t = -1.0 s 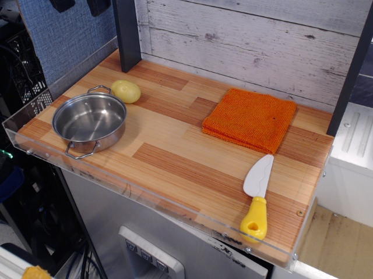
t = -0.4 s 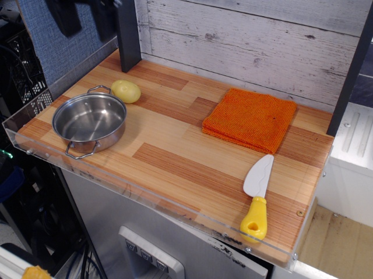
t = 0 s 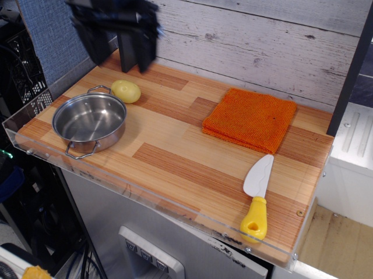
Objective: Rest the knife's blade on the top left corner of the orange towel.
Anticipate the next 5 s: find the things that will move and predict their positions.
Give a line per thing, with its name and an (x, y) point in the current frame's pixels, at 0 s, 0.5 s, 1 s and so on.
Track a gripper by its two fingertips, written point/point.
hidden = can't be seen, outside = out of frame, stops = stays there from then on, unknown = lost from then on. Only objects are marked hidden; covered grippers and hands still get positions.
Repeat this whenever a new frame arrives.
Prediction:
toy knife with yellow handle: (257, 198) (257, 198) (257, 198) (257, 198) (248, 186) (225, 157) (222, 133) (224, 110) (225, 87) (232, 106) (235, 109)
black robot gripper: (100, 63)/(144, 70) (170, 136)/(214, 152) (214, 196)/(263, 221) (230, 224)/(279, 249) (223, 215)/(264, 237) (202, 184)/(233, 200) (199, 158)/(226, 171) (201, 131)/(225, 143) (203, 105)/(224, 116) (209, 126)/(230, 136) (212, 127)/(240, 141)

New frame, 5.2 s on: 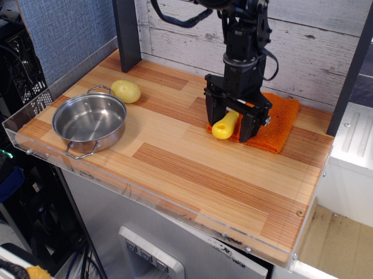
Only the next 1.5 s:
toy knife with yellow handle: (237, 109) (223, 104) (220, 112) (218, 119)
orange folded towel: (254, 119) (252, 106) (255, 120) (258, 134)
black robot gripper: (213, 126)/(244, 141) (192, 69)/(225, 84) (173, 49)/(207, 63) (154, 28)/(188, 42)

